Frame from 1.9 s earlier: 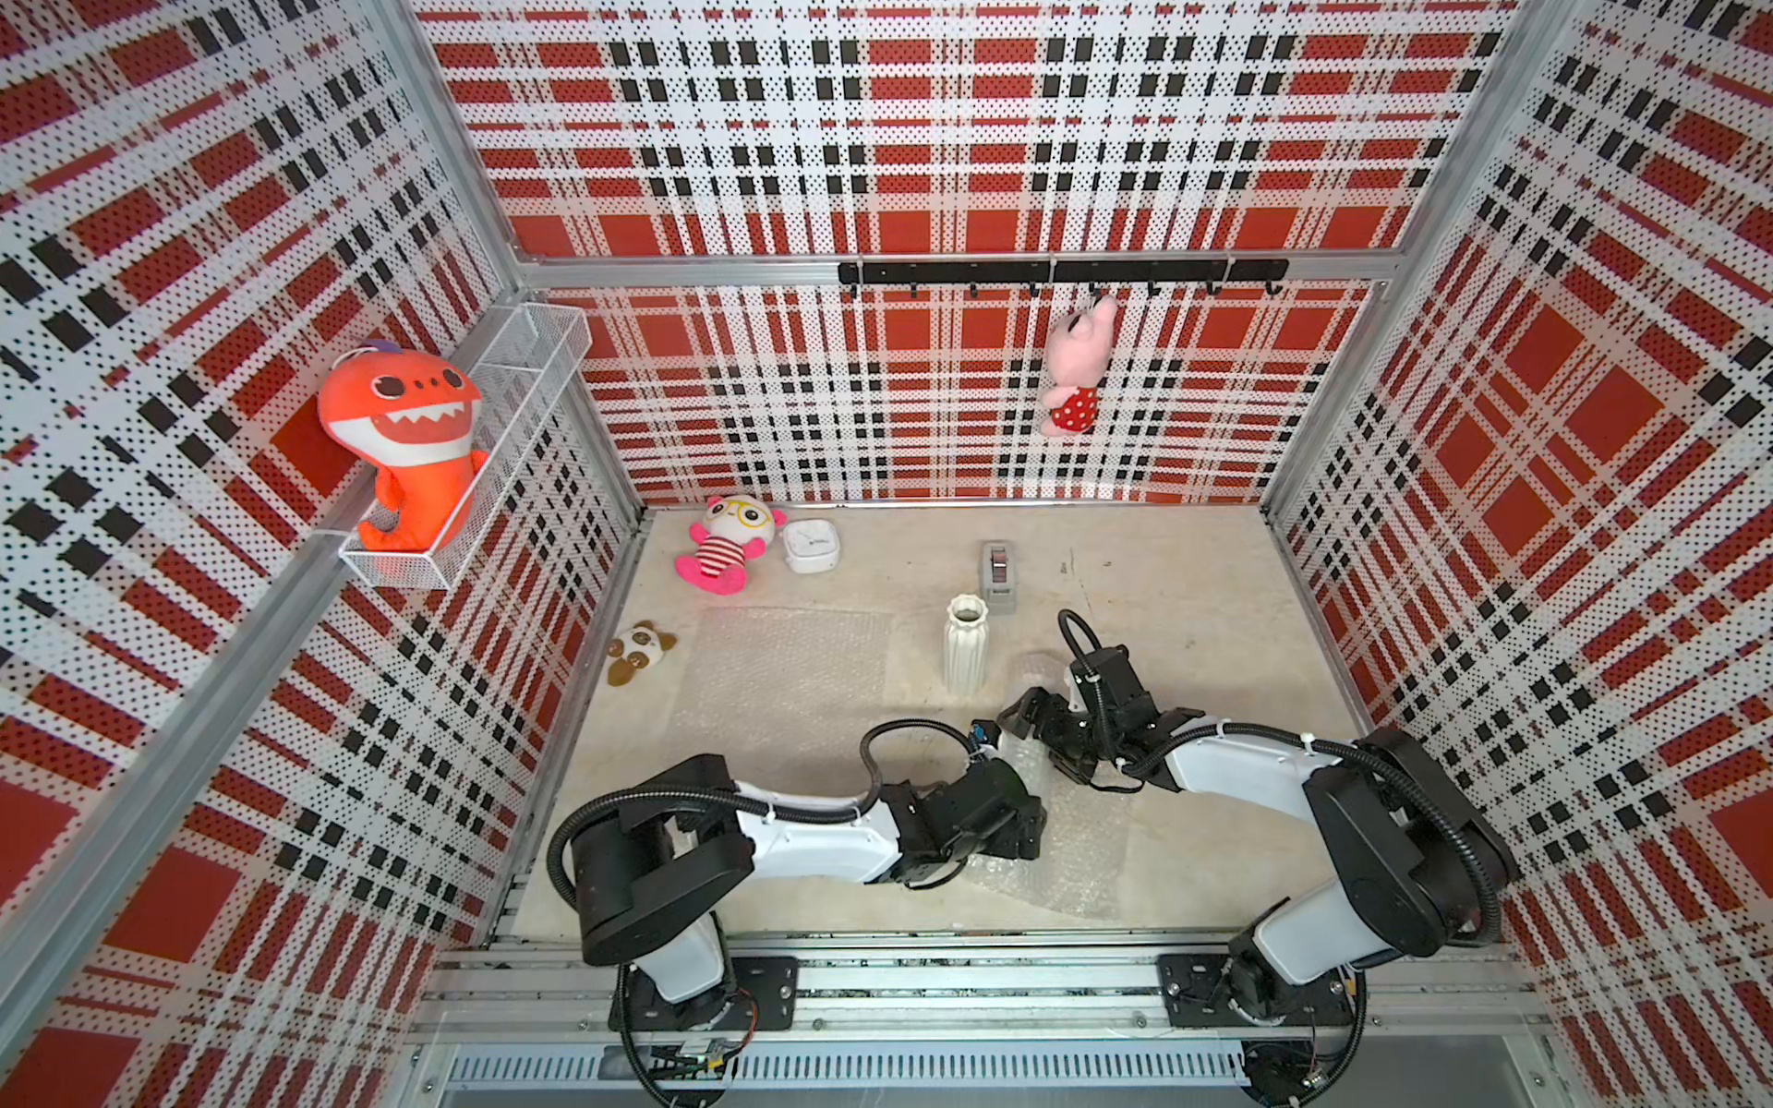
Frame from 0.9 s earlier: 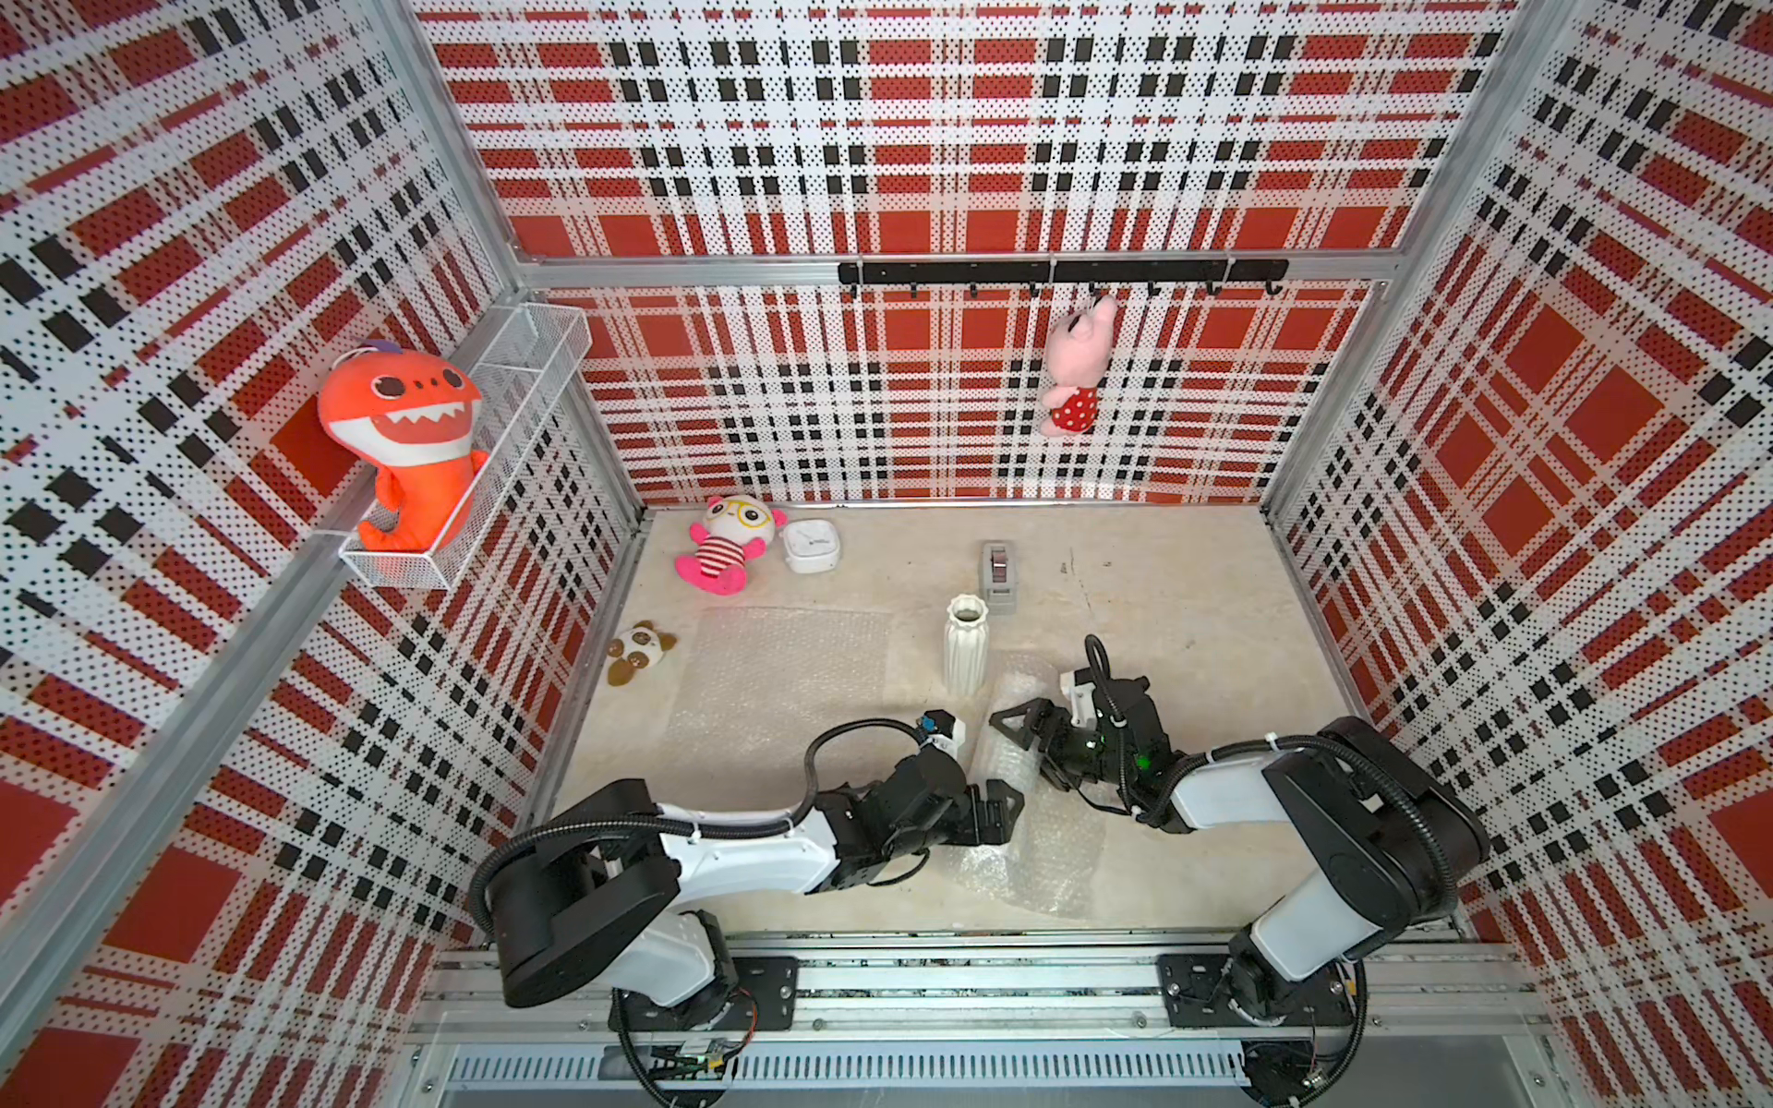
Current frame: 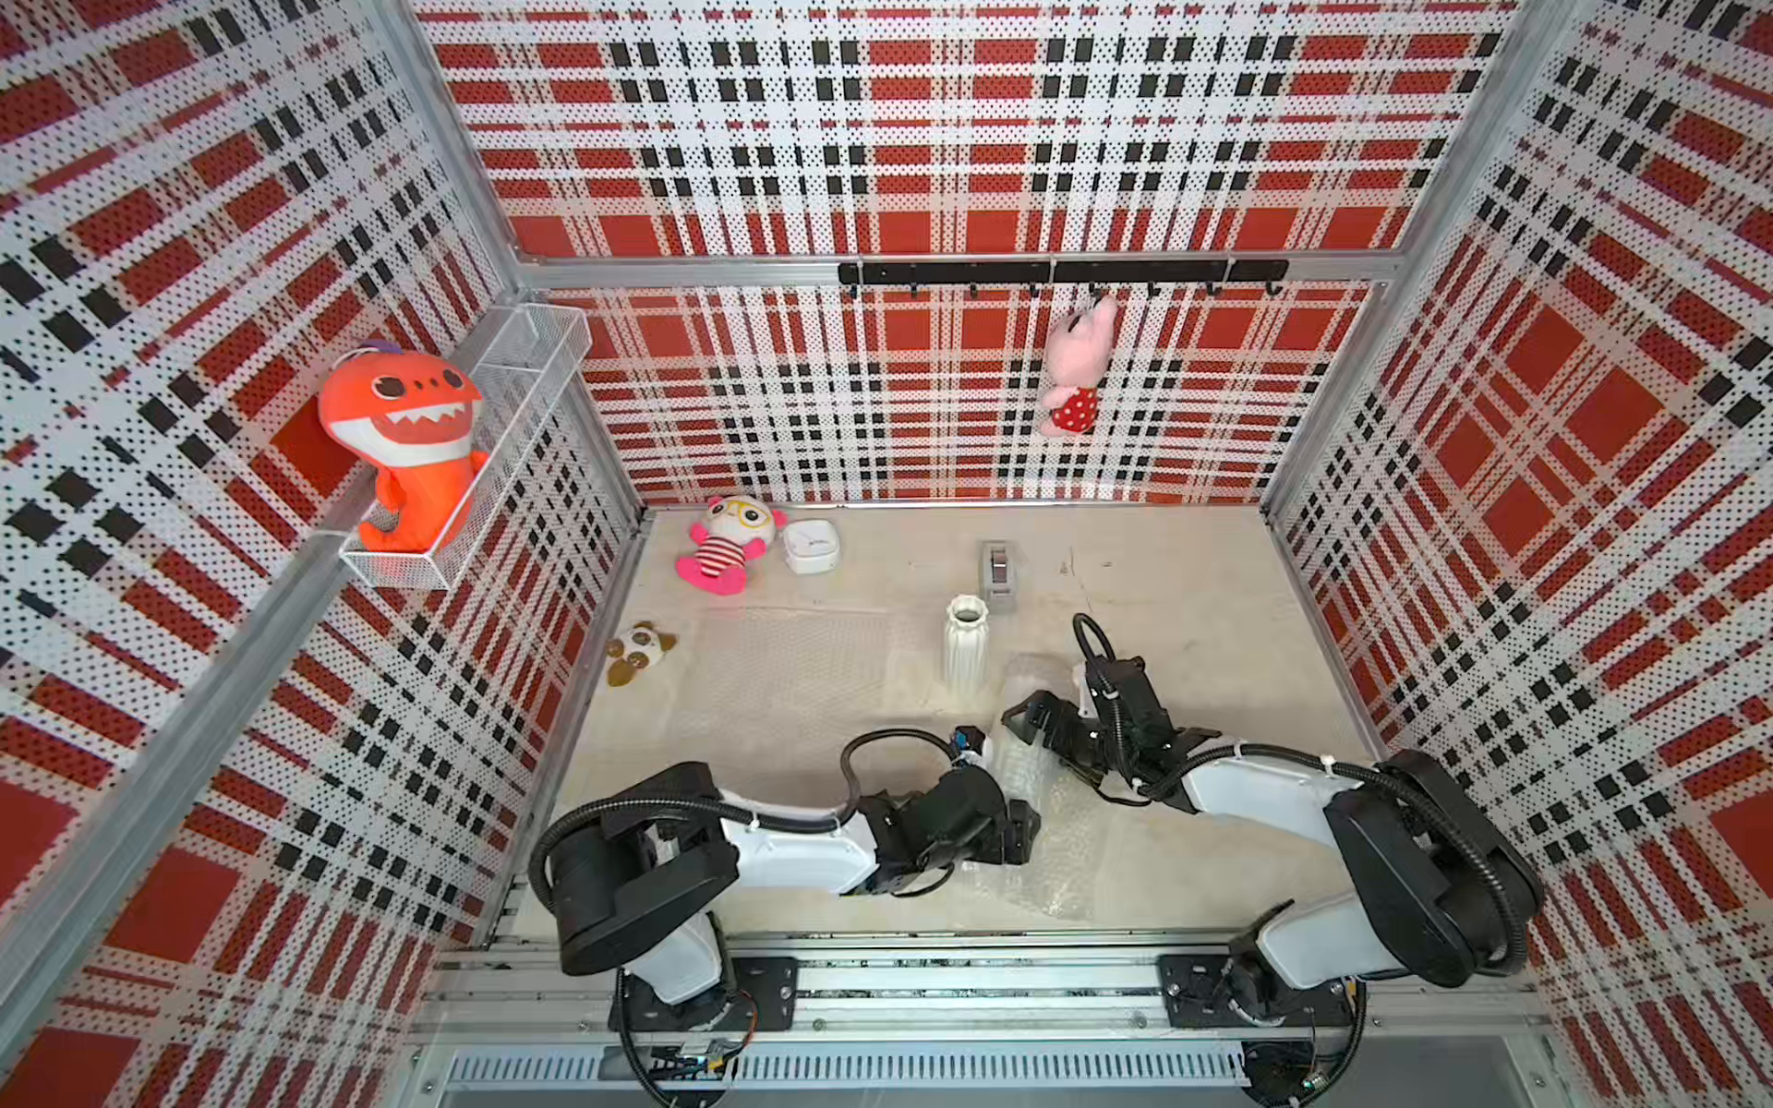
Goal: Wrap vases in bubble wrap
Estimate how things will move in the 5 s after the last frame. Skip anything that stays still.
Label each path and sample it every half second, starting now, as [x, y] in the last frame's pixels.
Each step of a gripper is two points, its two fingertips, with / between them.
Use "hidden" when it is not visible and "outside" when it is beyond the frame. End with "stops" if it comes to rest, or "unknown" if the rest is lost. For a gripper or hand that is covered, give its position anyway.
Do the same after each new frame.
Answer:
robot's left gripper: [977, 815]/[1035, 820] [982, 813]/[1040, 820] [984, 811]/[1046, 819] [981, 802]/[1052, 811] [972, 772]/[1040, 774] [973, 779]/[1034, 776] [997, 788]/[1055, 780] stops
robot's right gripper: [1008, 717]/[1054, 748] [1026, 700]/[1078, 728] [1013, 709]/[1060, 728] [1010, 703]/[1047, 714] [1019, 704]/[1050, 716] [1020, 707]/[1049, 719] [1021, 706]/[1054, 720] [1051, 698]/[1104, 716] [1074, 751]/[1108, 770] [1087, 771]/[1093, 776] [1085, 760]/[1086, 762]

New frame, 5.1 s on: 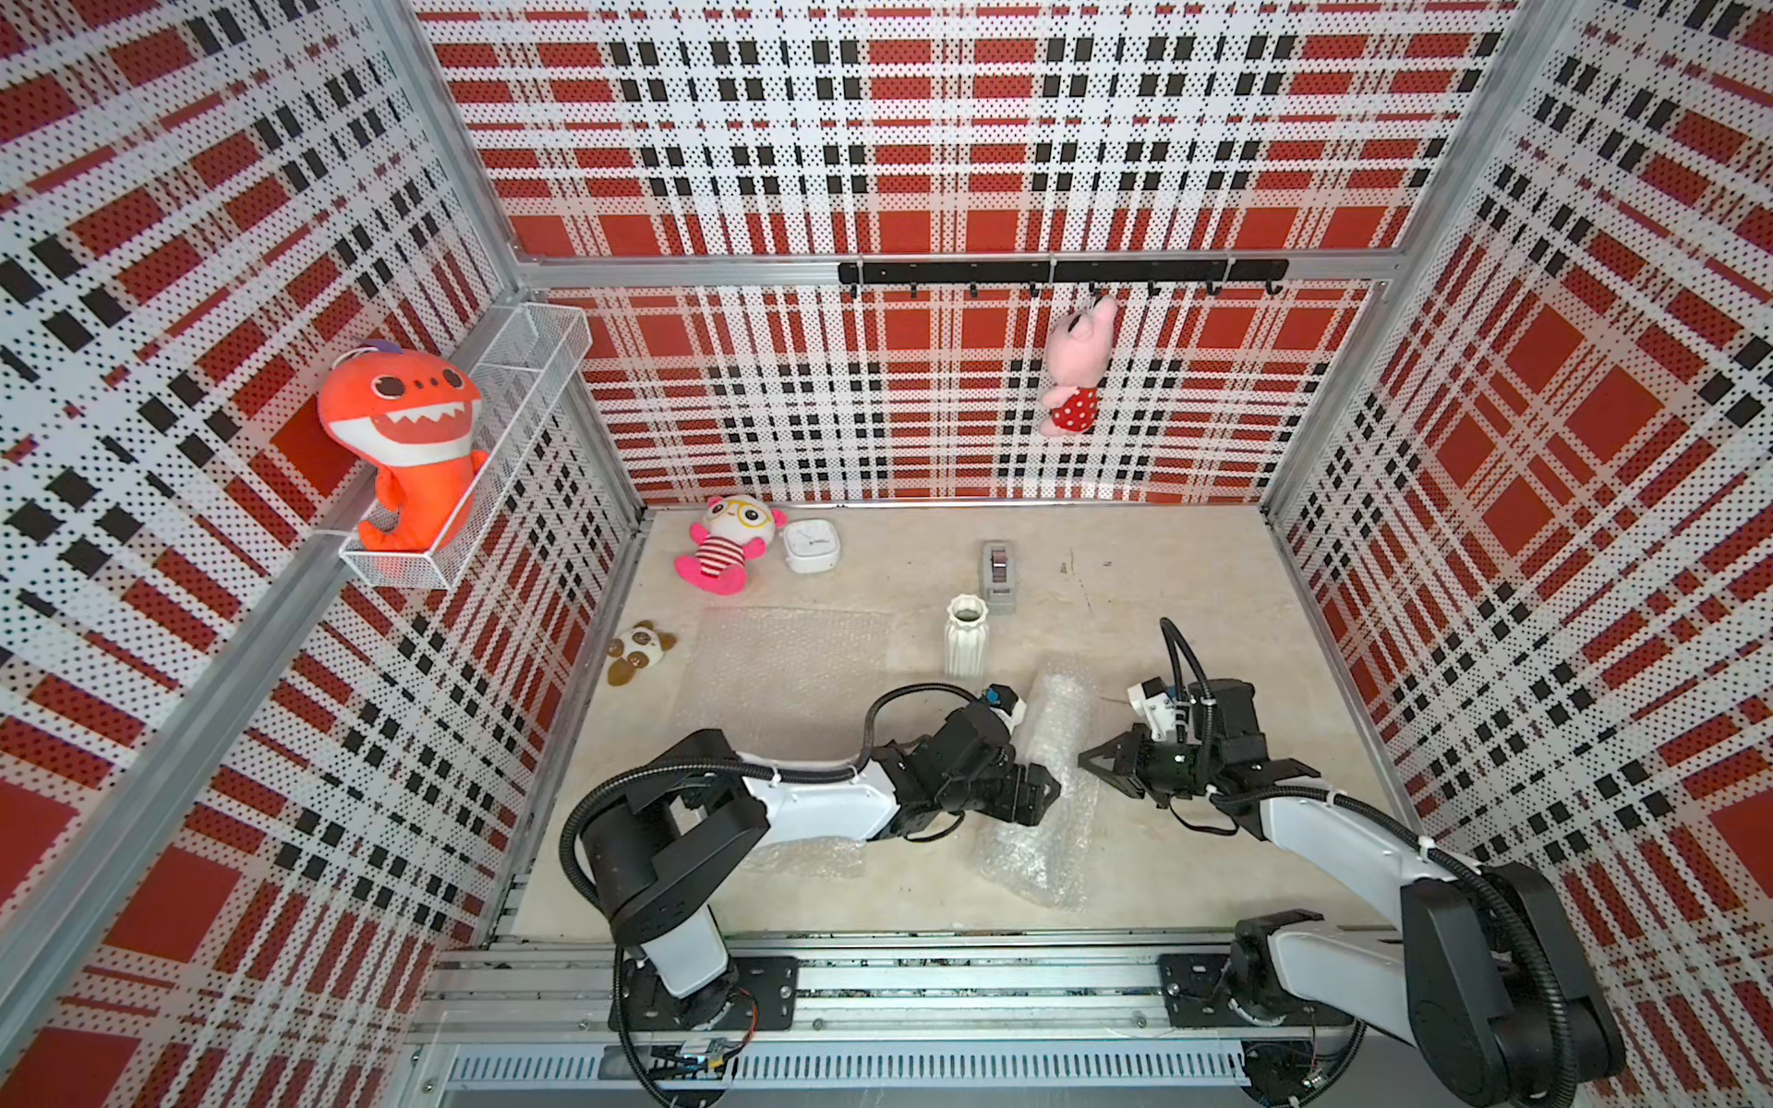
vase in clear bubble wrap: [1047, 778] [1039, 776] [1034, 773] [1029, 773] [1031, 771] [1028, 770] [1017, 772] [1009, 773] stops
robot's left gripper: [1000, 776]/[1053, 792] [996, 770]/[1047, 784] [994, 770]/[1047, 782] [986, 766]/[1049, 774] [993, 766]/[1061, 767] [989, 768]/[1053, 769] [982, 773]/[1037, 771] stops
robot's right gripper: [1080, 759]/[1081, 760] [1057, 733]/[1062, 741] [1048, 736]/[1050, 738] [1041, 731]/[1042, 733] [1041, 730]/[1043, 732] [1043, 730]/[1045, 733] [1049, 729]/[1063, 739] [1038, 804]/[1042, 806] [1015, 804]/[1017, 805] stops

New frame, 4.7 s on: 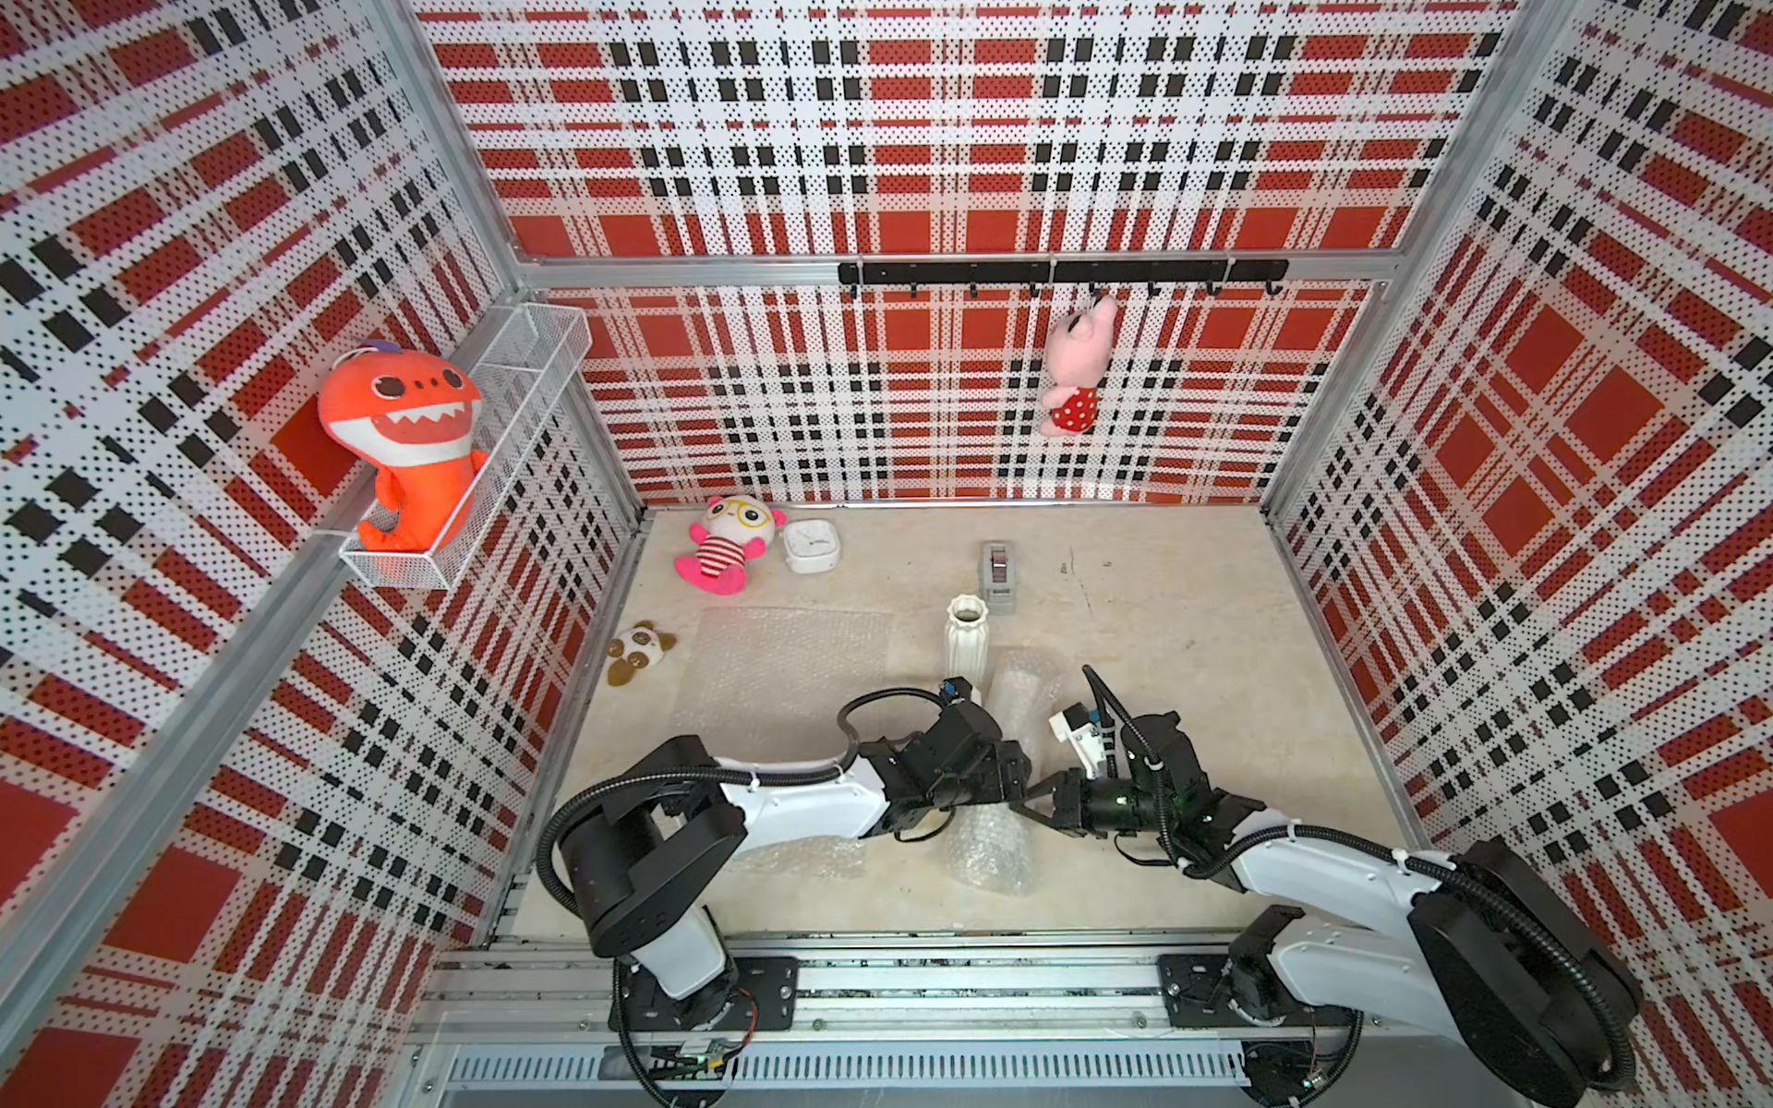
robot's right gripper: [1011, 805]/[1012, 805] [1027, 750]/[1040, 752] [1017, 727]/[1021, 728] [1015, 720]/[1018, 721] [1018, 714]/[1026, 716] [1007, 674]/[1054, 676] [1026, 576]/[1070, 585] [1004, 555]/[1028, 568] [994, 566]/[1015, 578] [989, 576]/[1008, 586] [986, 571]/[1000, 580]

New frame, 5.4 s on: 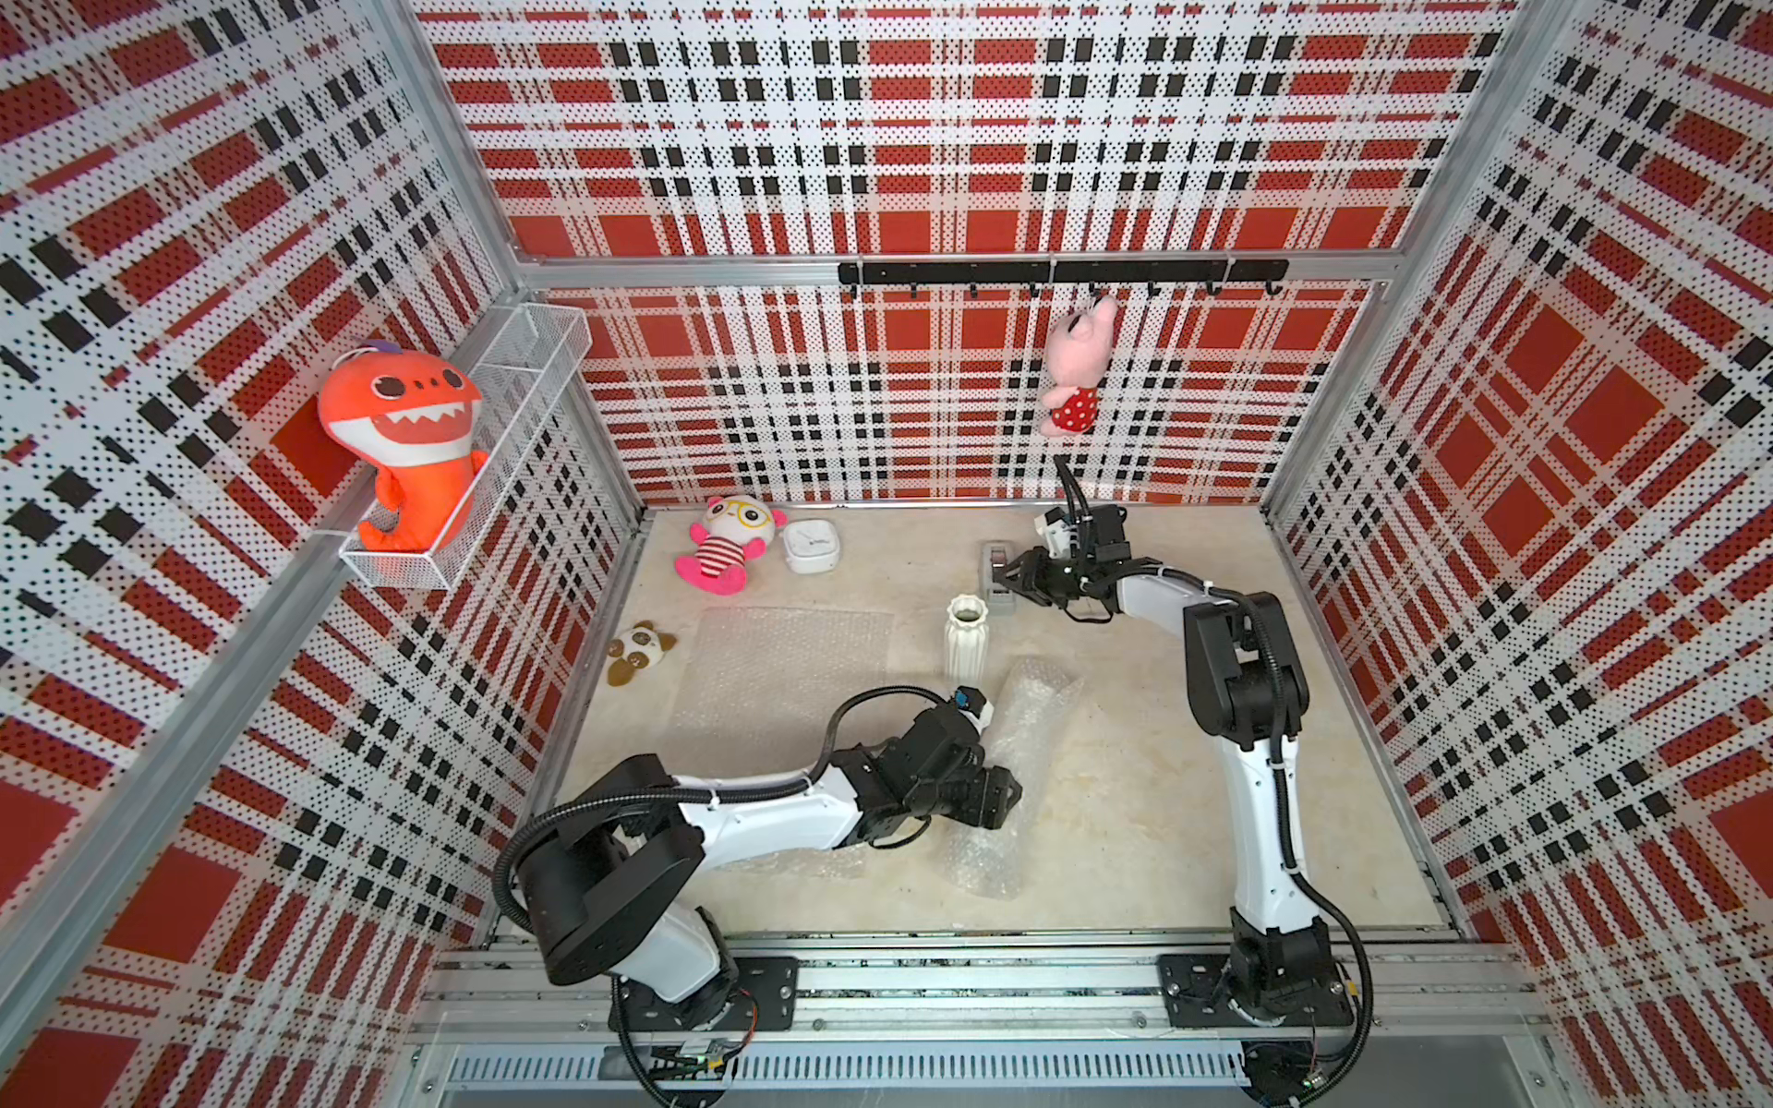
piece of clear tape: [997, 582] [997, 582] [997, 582] [997, 584] [1000, 601] [1003, 612] [1008, 615] [1014, 618] [1076, 571] [1055, 674] [1048, 759]
robot's right gripper: [993, 577]/[1003, 584] [994, 576]/[1001, 582] [995, 577]/[998, 579] [996, 578]/[997, 579] [999, 599]/[1000, 600] [999, 610]/[1000, 612] [1001, 612]/[1002, 613] [1016, 616]/[1017, 617] [1071, 573]/[1072, 574] [1057, 667]/[1058, 668] [1047, 764]/[1048, 765]

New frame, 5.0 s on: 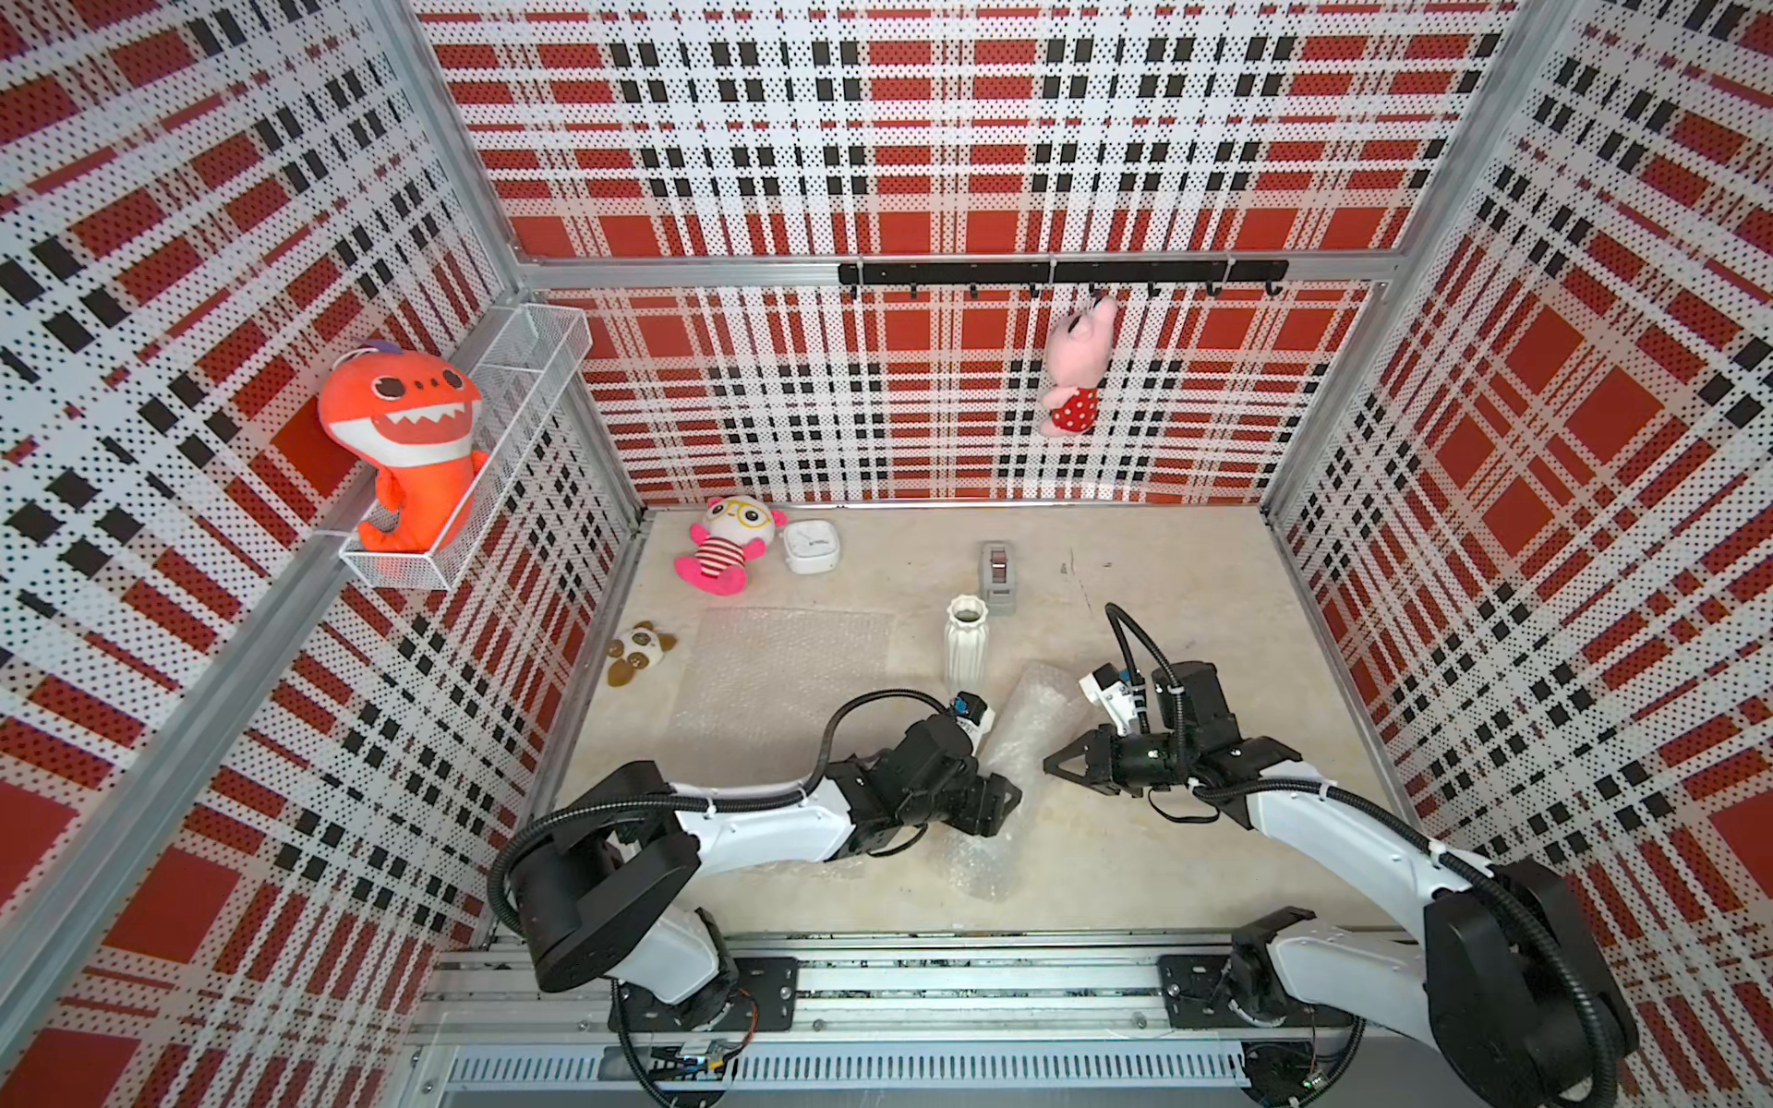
robot's left gripper: [975, 782]/[1019, 800] [976, 782]/[1019, 800] [976, 782]/[1020, 800] [977, 782]/[1020, 800] [977, 781]/[1022, 799] [974, 773]/[1034, 796] [966, 746]/[1021, 750] stops

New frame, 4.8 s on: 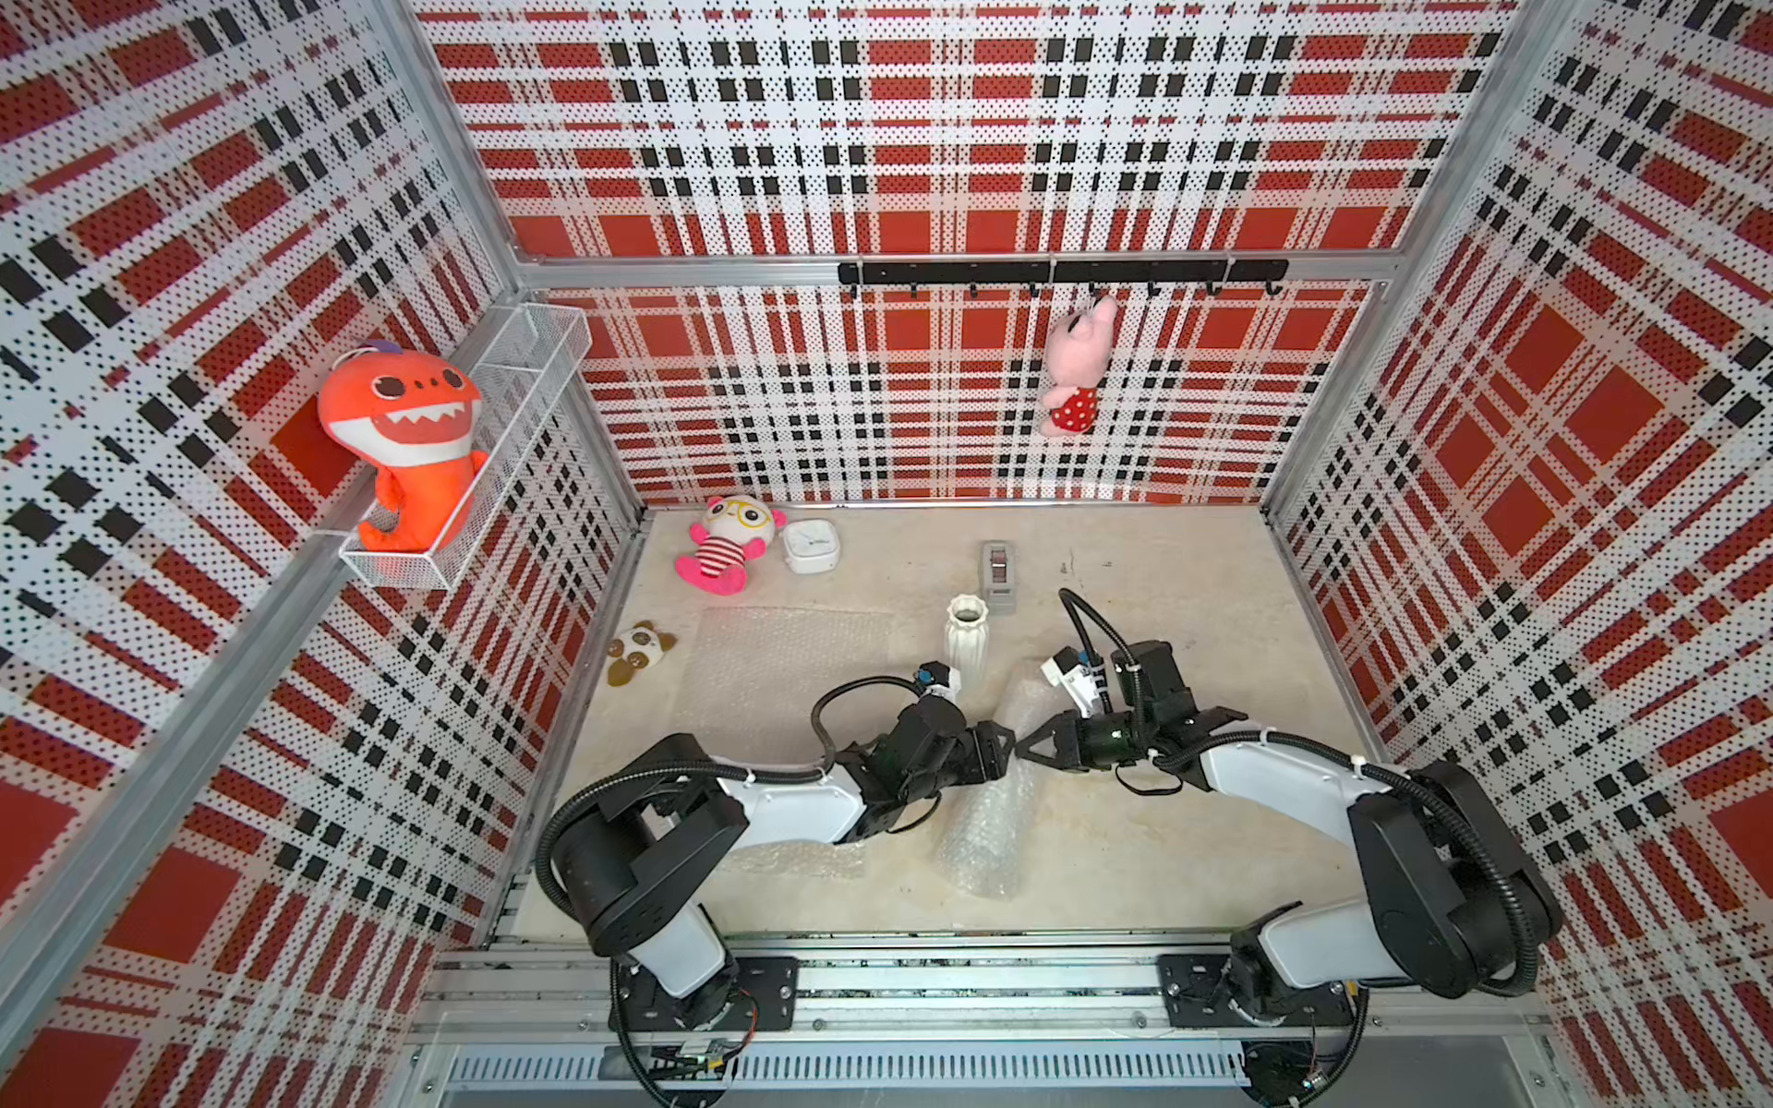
robot's left gripper: [971, 743]/[1014, 739] [972, 742]/[1016, 738] [976, 740]/[1020, 737] [971, 742]/[1019, 739] [966, 765]/[1020, 769] [975, 765]/[1032, 773] [977, 765]/[1023, 772] stops

